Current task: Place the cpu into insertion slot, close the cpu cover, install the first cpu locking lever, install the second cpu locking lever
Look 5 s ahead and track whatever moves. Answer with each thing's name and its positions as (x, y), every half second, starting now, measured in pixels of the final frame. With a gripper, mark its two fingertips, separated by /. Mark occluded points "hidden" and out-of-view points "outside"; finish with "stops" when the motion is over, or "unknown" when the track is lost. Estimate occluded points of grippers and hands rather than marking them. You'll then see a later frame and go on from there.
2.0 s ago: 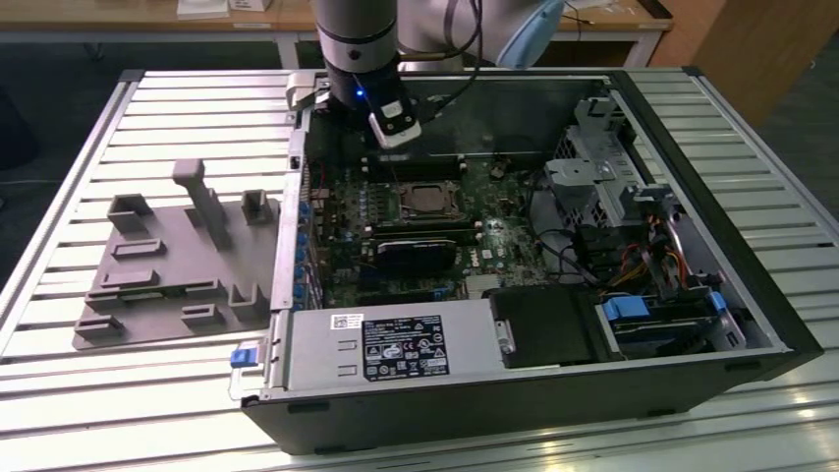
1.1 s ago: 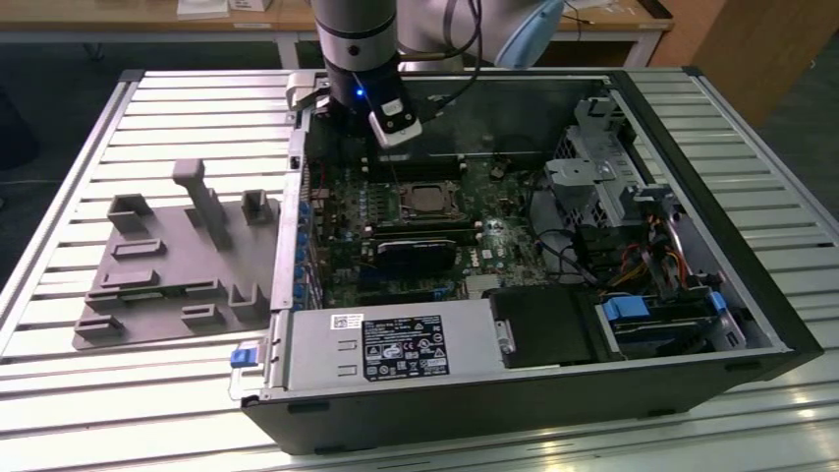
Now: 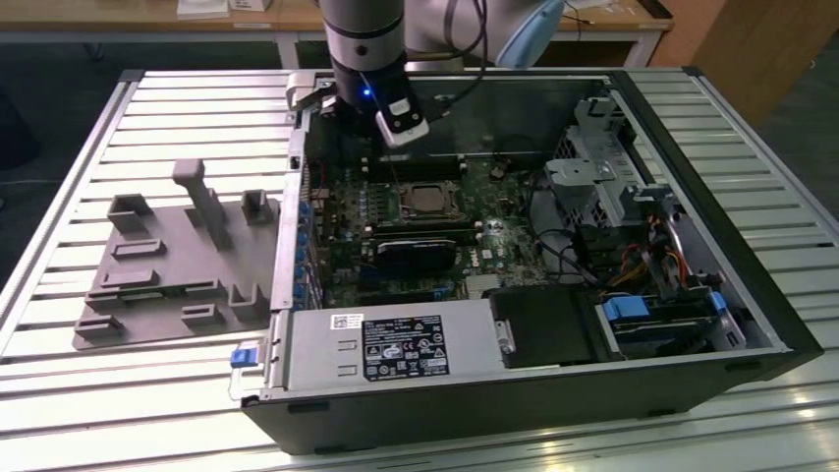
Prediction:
metal cpu locking lever: (393, 169) (395, 168) (397, 167) (407, 169) (421, 173) stops
gripper: (381, 156)/(380, 156) (386, 156)/(386, 156) (392, 156)/(392, 156) (398, 156)/(398, 156) (404, 155)/(404, 155) (407, 155)/(407, 155) (407, 155)/(407, 155) (409, 156)/(409, 156) (414, 158)/(413, 158) (419, 162)/(419, 162) (420, 163)/(420, 163)

